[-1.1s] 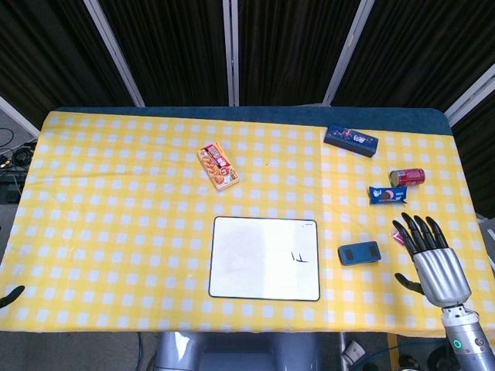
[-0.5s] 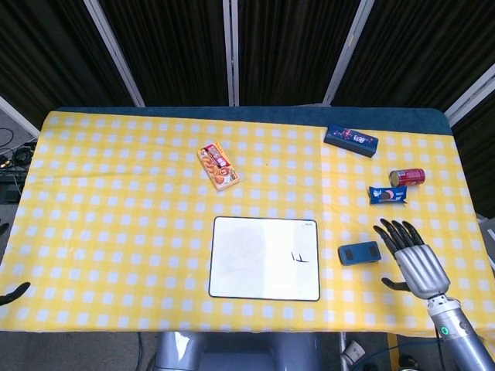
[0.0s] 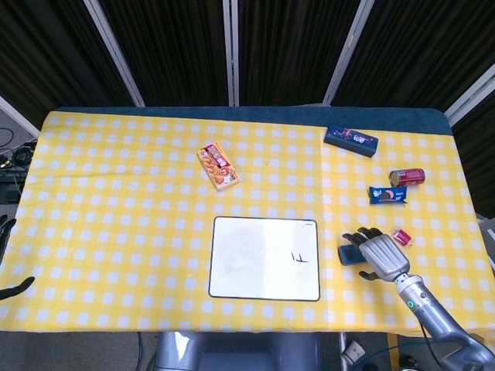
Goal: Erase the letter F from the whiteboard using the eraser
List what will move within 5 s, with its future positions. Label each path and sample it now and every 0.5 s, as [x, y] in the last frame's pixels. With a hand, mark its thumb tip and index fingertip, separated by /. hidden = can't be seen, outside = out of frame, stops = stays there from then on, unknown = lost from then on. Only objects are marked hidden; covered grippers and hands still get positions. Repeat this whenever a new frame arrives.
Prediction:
blue whiteboard eraser: [360, 254] [360, 254] [341, 251] [303, 248] [305, 251] [308, 266] [307, 258] [306, 248] [304, 268] [302, 270] [303, 251]
right robot hand: [360, 273]/[343, 236] [354, 267]/[341, 239] [335, 262]/[323, 239] [299, 260]/[283, 237] [300, 263]/[285, 240] [306, 278]/[287, 256] [304, 270]/[286, 247] [302, 260]/[286, 237] [302, 280]/[283, 258] [297, 282]/[280, 258] [295, 262]/[284, 235]

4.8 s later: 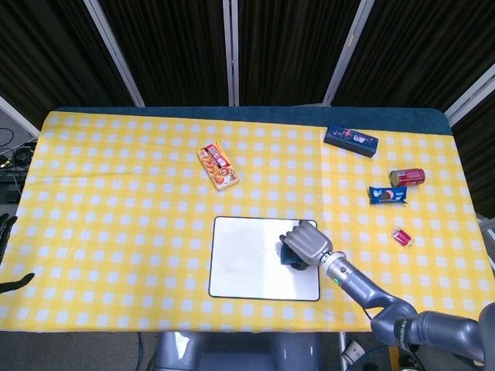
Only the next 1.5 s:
blue whiteboard eraser: [301, 254] [307, 251] [318, 264] [334, 253]
right robot hand: [292, 265]/[281, 239] [299, 262]/[288, 236] [310, 276]/[297, 249] [325, 264]/[315, 236]

